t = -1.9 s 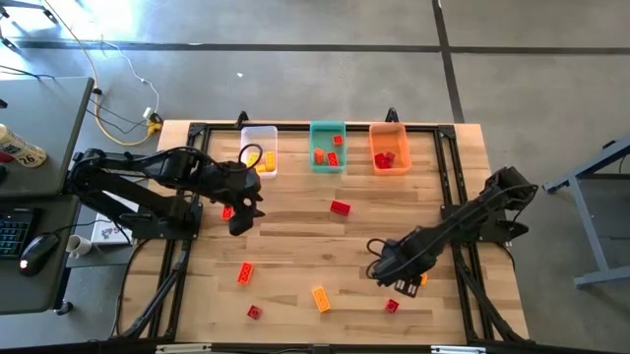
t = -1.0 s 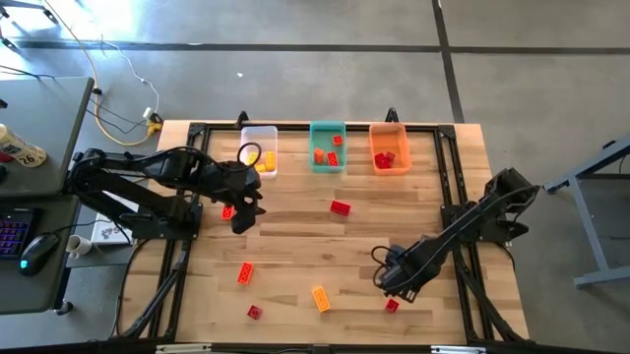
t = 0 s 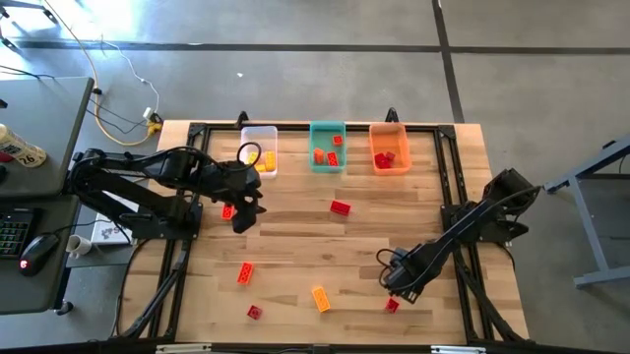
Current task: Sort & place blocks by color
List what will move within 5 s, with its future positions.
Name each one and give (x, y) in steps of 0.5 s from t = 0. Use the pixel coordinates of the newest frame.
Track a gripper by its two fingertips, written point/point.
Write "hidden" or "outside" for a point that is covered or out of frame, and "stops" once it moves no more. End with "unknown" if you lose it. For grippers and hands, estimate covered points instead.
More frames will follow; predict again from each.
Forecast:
small yellow block: hidden hidden hidden hidden hidden (310, 215) (301, 186) (298, 176) stops
robot's left gripper: (262, 198)/(265, 210) (262, 197)/(265, 209) (262, 196)/(265, 208) (263, 196)/(265, 208) (270, 192)/(270, 206) (278, 187)/(277, 202) (282, 176)/(282, 191) (293, 167)/(295, 182) (303, 169)/(305, 184) stops
robot's right gripper: (416, 284)/(424, 271) (419, 283)/(424, 275) (409, 283)/(412, 279) (376, 269)/(379, 265) (340, 245)/(343, 242) (313, 222)/(316, 219) (299, 192)/(302, 189) (298, 180)/(301, 178) stops

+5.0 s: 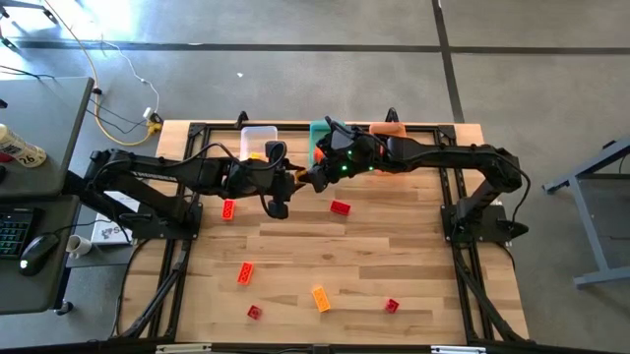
robot's left gripper: (305, 170)/(305, 182) (303, 167)/(303, 178) (304, 170)/(304, 178) (291, 170)/(291, 177) (268, 161)/(269, 168) (259, 147)/(261, 153) (258, 152)/(260, 158) (258, 157)/(261, 164) (250, 156)/(257, 165) (242, 162)/(249, 171) (235, 152)/(245, 159)

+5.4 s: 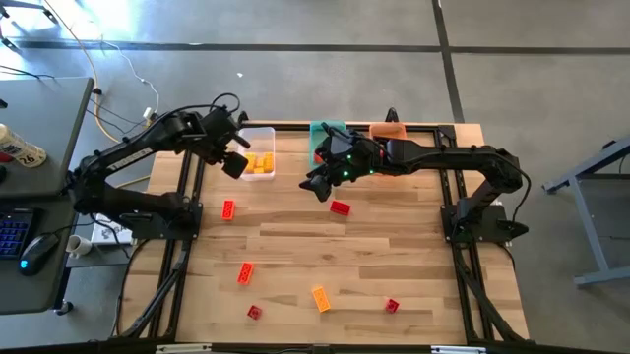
long orange block: (228, 209) (228, 209) (228, 209) (228, 209) (228, 209) (228, 210) (228, 210) (228, 210) (231, 211) (242, 211) hidden
robot's left gripper: (225, 159)/(236, 165) (215, 181)/(227, 185) (216, 194)/(228, 196) (217, 199)/(230, 200) (222, 203)/(236, 203) (221, 207)/(234, 207) (220, 210)/(233, 211) (221, 213)/(234, 215) (225, 212)/(230, 214) (243, 215)/(248, 218) (277, 223)/(279, 226)
robot's right gripper: (300, 185)/(307, 177) (303, 187)/(310, 178) (306, 191)/(313, 181) (307, 191)/(313, 182) (309, 194)/(315, 184) (313, 198)/(318, 187) (317, 202)/(321, 190) (317, 202)/(321, 190) (317, 202)/(321, 190) (316, 202)/(320, 191) (307, 210)/(309, 197)

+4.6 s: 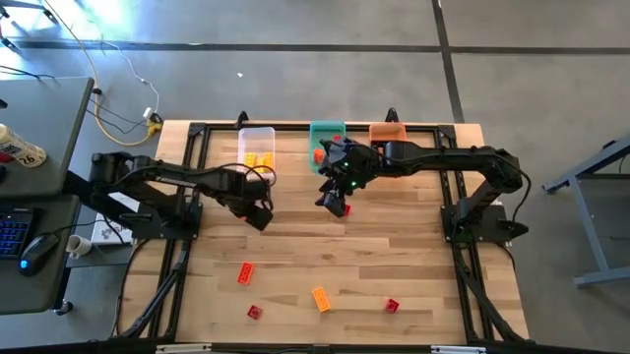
long orange block: (244, 211) (288, 226) (288, 227) (287, 226) (289, 219) (294, 216) (298, 218) (304, 214) (311, 201) (319, 185) (321, 161)
robot's left gripper: (249, 216)/(254, 219) (281, 226)/(283, 229) (289, 237)/(287, 239) (290, 231)/(286, 231) (293, 223)/(289, 223) (298, 221)/(294, 221) (302, 220)/(296, 221) (307, 215)/(304, 217) (309, 196)/(306, 198) (311, 182)/(309, 184) (308, 184)/(309, 187)
robot's right gripper: (316, 204)/(320, 192) (305, 211)/(307, 198) (304, 224)/(301, 208) (297, 224)/(292, 208) (296, 225)/(290, 209) (295, 223)/(291, 213) (298, 225)/(296, 220) (305, 221)/(304, 216) (311, 210)/(310, 206) (318, 190)/(319, 186) (322, 164)/(323, 160)

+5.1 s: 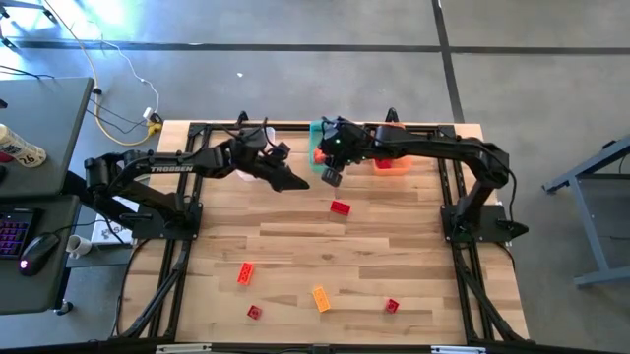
robot's left gripper: (307, 185)/(309, 188) (296, 193)/(301, 197) (282, 212)/(289, 218) (264, 234)/(271, 241) (251, 247)/(258, 255) (242, 250)/(249, 258) (243, 240)/(250, 250) (247, 234)/(252, 244) stops
robot's right gripper: (323, 161)/(324, 156) (328, 157)/(330, 153) (331, 157)/(333, 154) (332, 158)/(334, 154) (330, 159)/(336, 151) (327, 171)/(333, 164) (332, 202)/(337, 194) (338, 219)/(343, 208) (338, 208)/(345, 193) (335, 211)/(341, 197) (337, 216)/(344, 202)

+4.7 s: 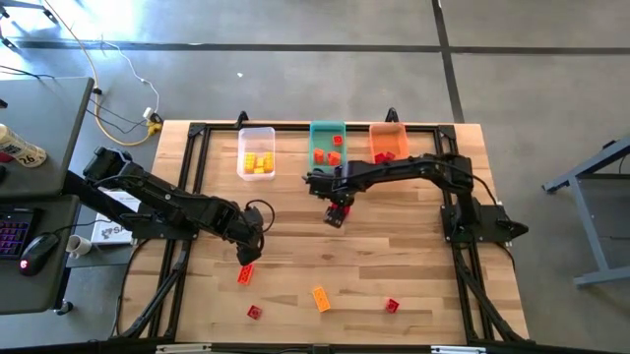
long red block: (340, 207) (340, 207) (341, 209) hidden hidden (390, 153) (391, 153) (393, 153) (393, 156) (393, 157) hidden
robot's right gripper: (336, 214)/(342, 200) (338, 216)/(344, 202) (342, 213)/(345, 207) (354, 206)/(357, 201) (368, 177)/(372, 172) (387, 154)/(392, 150) (393, 153)/(398, 150) (392, 156)/(397, 152) (394, 156)/(405, 147) (389, 156)/(402, 147) (372, 180)/(386, 173)

